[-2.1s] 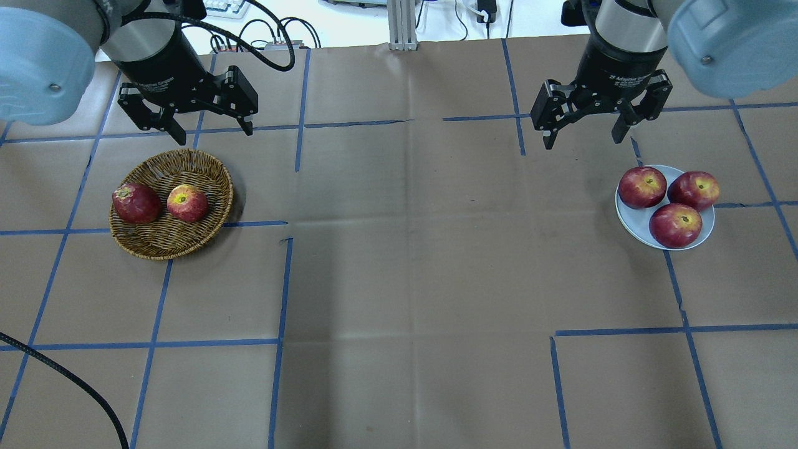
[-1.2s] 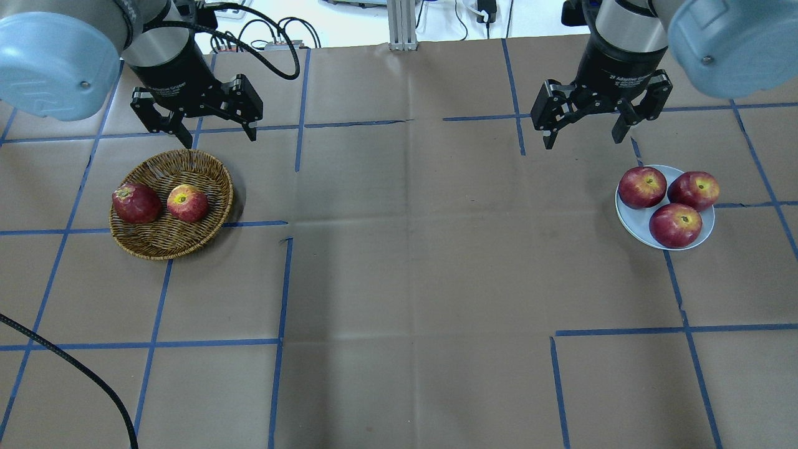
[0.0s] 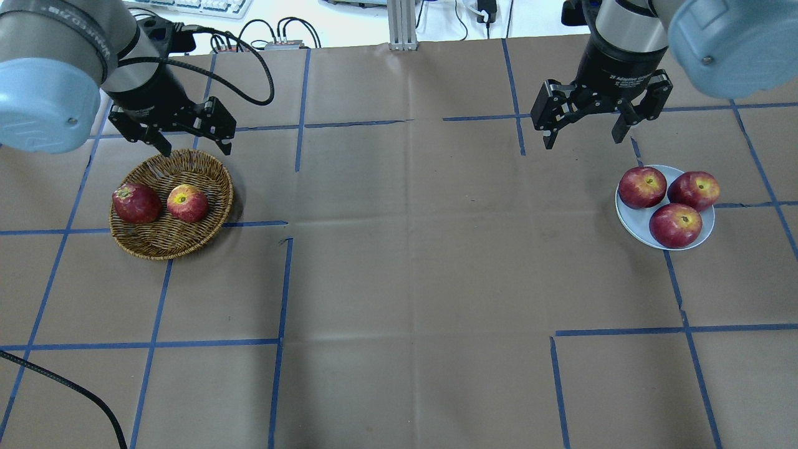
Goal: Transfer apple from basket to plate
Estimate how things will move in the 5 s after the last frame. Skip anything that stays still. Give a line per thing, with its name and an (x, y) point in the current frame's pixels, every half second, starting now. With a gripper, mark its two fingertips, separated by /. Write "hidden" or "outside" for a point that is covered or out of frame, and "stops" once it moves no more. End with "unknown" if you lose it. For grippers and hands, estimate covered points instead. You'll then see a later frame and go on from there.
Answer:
red-yellow apple: (187, 203) (187, 203) (187, 203) (186, 204) (193, 199) (211, 186) (255, 182) (328, 188) (400, 193) (406, 201) (409, 199)
robot's left gripper: (170, 152)/(225, 150) (156, 166)/(202, 169) (165, 172)/(206, 178) (170, 194)/(209, 198) (176, 198)/(208, 201) (183, 185)/(206, 186) (265, 176)/(290, 174) (360, 184)/(384, 181) (389, 191)/(412, 188) (393, 198)/(416, 196) (389, 198)/(425, 194)

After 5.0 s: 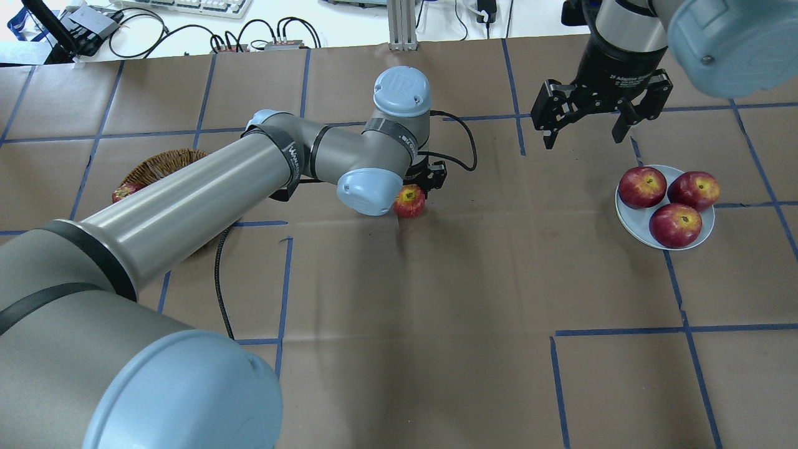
red-yellow apple: (409, 200) (408, 198) (408, 198) (408, 198) (408, 198) (408, 198) (408, 198) (408, 199) (407, 195) (407, 186) (429, 158)
robot's left gripper: (389, 198)/(424, 194) (373, 177)/(417, 171) (273, 137)/(325, 137) (205, 123)/(266, 128) (177, 115)/(242, 119) (178, 129)/(242, 133) (182, 144)/(245, 147) (206, 149)/(266, 148) (206, 152)/(267, 151) (208, 159)/(269, 157) (206, 163)/(267, 162)
robot's right gripper: (550, 143)/(613, 138) (551, 140)/(614, 135) (554, 133)/(618, 128) (523, 112)/(587, 109) (433, 120)/(490, 119) (394, 142)/(445, 140) (386, 166)/(433, 164) (392, 191)/(435, 190) (393, 199)/(433, 198) (398, 188)/(422, 188) (429, 151)/(456, 150)

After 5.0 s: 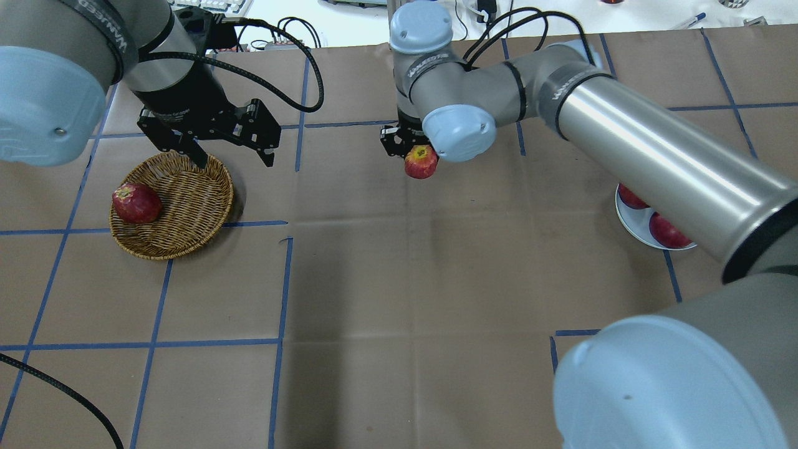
red-yellow apple: (421, 160) (570, 133) (670, 152) (694, 161) (697, 169) (695, 188) (693, 187) (690, 186) stops
robot's left gripper: (206, 163)/(267, 162) (197, 168)/(260, 167) (189, 169)/(253, 170) (172, 173)/(236, 173) stops
robot's right gripper: (425, 152)/(451, 152) (553, 134)/(582, 129) (663, 160)/(689, 152) (673, 165)/(698, 156) (677, 181)/(701, 172) (677, 193)/(701, 184) (676, 179)/(721, 163) (682, 144)/(729, 126) (659, 120)/(713, 105) (583, 135)/(646, 125) (563, 157)/(627, 148)

